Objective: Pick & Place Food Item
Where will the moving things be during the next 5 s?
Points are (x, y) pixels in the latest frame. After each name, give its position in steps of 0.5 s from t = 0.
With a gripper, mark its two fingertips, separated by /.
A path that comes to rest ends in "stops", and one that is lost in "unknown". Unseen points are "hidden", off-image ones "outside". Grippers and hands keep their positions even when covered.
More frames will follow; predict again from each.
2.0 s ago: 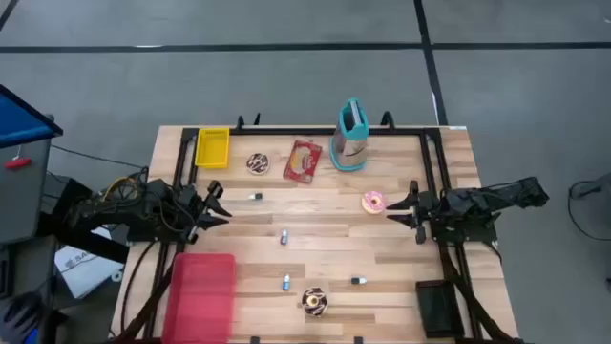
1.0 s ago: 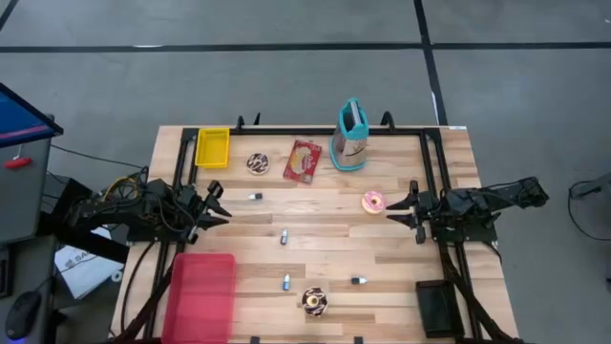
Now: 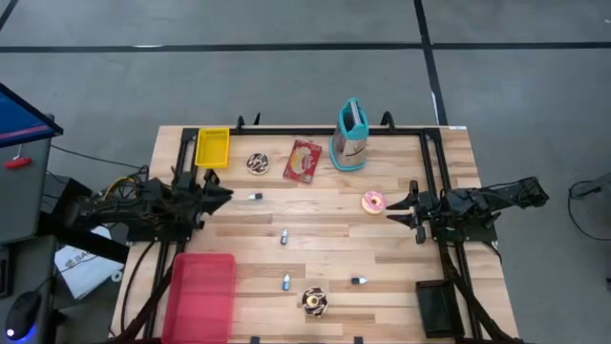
robot's left gripper: (235, 189)/(234, 193) (249, 182)/(248, 181) (246, 206)/(241, 207) (290, 293)/(288, 296) (274, 330)/(272, 332) (304, 255)/(298, 268) (301, 286)/(294, 310) (310, 276)/(305, 297) (317, 285)/(311, 305) (321, 276)/(316, 295) (319, 281)/(313, 300)
robot's right gripper: (386, 216)/(386, 209) (386, 216)/(386, 209) (386, 215)/(386, 207) (396, 198)/(393, 194) (413, 199)/(407, 196) (412, 195)/(407, 192) (427, 184)/(421, 180) (417, 191)/(411, 186) (412, 194)/(406, 190) (412, 195)/(406, 191) (414, 200)/(407, 195)

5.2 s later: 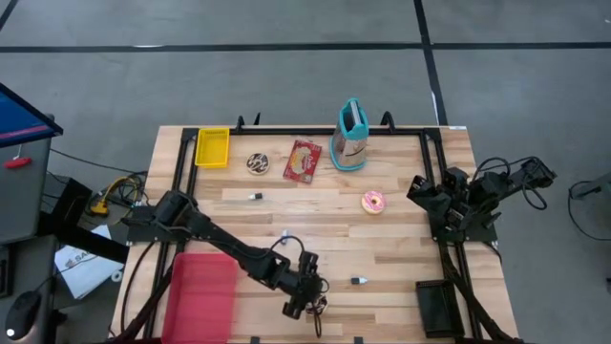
chocolate striped donut: (314, 301) (314, 301) (314, 301) (320, 293) (324, 235) hidden hidden hidden (214, 137) stops
robot's left gripper: (320, 280)/(314, 299) (321, 282)/(315, 300) (319, 288)/(317, 297) (323, 284)/(323, 290) (329, 229)/(331, 234) (263, 138)/(267, 141) (204, 129)/(209, 130) (204, 142)/(209, 141) (208, 144)/(211, 141) (207, 141)/(210, 138) (205, 141)/(212, 134)
robot's right gripper: (414, 200)/(408, 196) (414, 200)/(408, 196) (414, 200)/(408, 196) (414, 199)/(407, 195) (416, 197)/(409, 193) (419, 194)/(413, 190) (424, 182)/(417, 178) (429, 164)/(424, 159) (436, 158)/(430, 154) (428, 161)/(422, 157) (431, 157)/(425, 152)

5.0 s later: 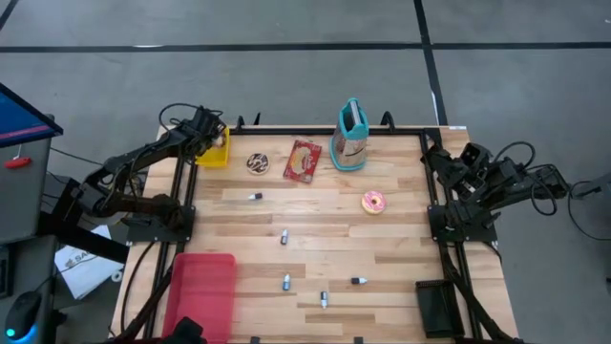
robot's left gripper: (205, 141)/(212, 134) (209, 134)/(215, 126) (235, 129)/(242, 126) (262, 162)/(267, 174) (259, 156)/(262, 172) (260, 161)/(260, 177) (256, 160)/(257, 175) (259, 163)/(259, 178) stops

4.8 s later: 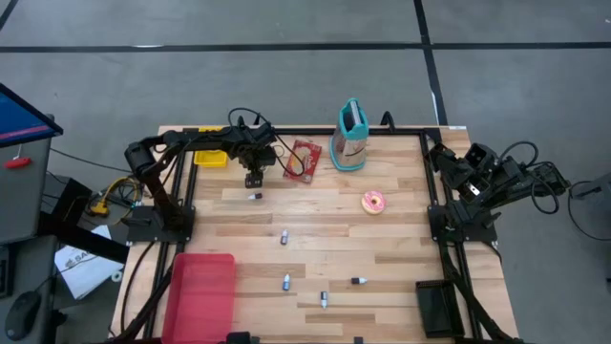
white and chocolate drizzled donut: (258, 163) (258, 163) (258, 163) (258, 163) (258, 163) (257, 161) (258, 158) (259, 155) (244, 146) (224, 140) (217, 141)
robot's left gripper: (259, 163)/(259, 177) (257, 165)/(258, 177) (260, 164)/(261, 177) (268, 168)/(270, 181) (262, 163)/(265, 176) (261, 162)/(264, 174) (262, 165)/(265, 177) (264, 167)/(267, 173) (251, 145)/(255, 149) (215, 138)/(221, 141) (214, 143)/(219, 146)

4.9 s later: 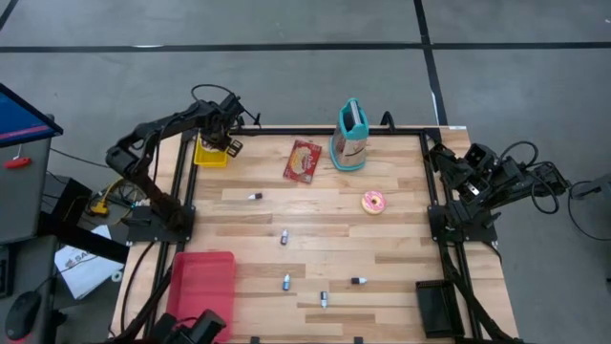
white and chocolate drizzled donut: (218, 140) (216, 141) (213, 145) (211, 149) (209, 153) (207, 156) (207, 156) (207, 156) hidden hidden hidden
robot's left gripper: (214, 142)/(219, 145) (214, 142)/(221, 146) (212, 141)/(221, 147) (208, 143)/(216, 148) (205, 136)/(214, 142) (203, 144)/(211, 150) (202, 148)/(209, 154) (205, 148)/(212, 154) (252, 152)/(257, 160) (267, 159)/(273, 172) (267, 154)/(274, 167)
robot's right gripper: (436, 157)/(430, 152) (436, 157)/(430, 152) (437, 159)/(430, 154) (438, 159)/(431, 153) (438, 158)/(431, 153) (438, 158)/(432, 153) (438, 158)/(432, 153) (438, 158)/(432, 153) (439, 158)/(432, 152) (390, 190)/(391, 184) (386, 184)/(395, 180)

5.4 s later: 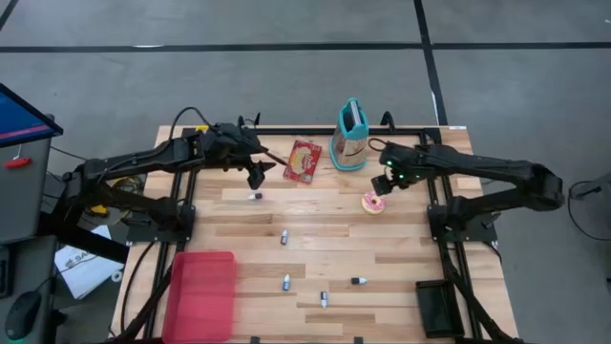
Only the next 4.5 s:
pink frosted donut: (373, 202) (373, 202) (373, 202) (374, 202) (366, 204) (356, 206) (342, 199) (337, 195) (334, 194) (330, 194)
robot's left gripper: (269, 149)/(276, 163) (269, 149)/(275, 163) (269, 150)/(276, 164) (269, 150)/(276, 163) (269, 154)/(275, 168) (281, 188)/(288, 196) (320, 197)/(326, 198) (323, 192)/(329, 194) stops
robot's right gripper: (378, 187)/(392, 182) (376, 203)/(389, 197) (372, 202)/(385, 197) (375, 205)/(388, 200) (371, 204)/(375, 202) (357, 206)/(358, 205) (340, 198)/(342, 196) (336, 193)/(338, 192) (334, 194)/(336, 192) (331, 193)/(333, 191)

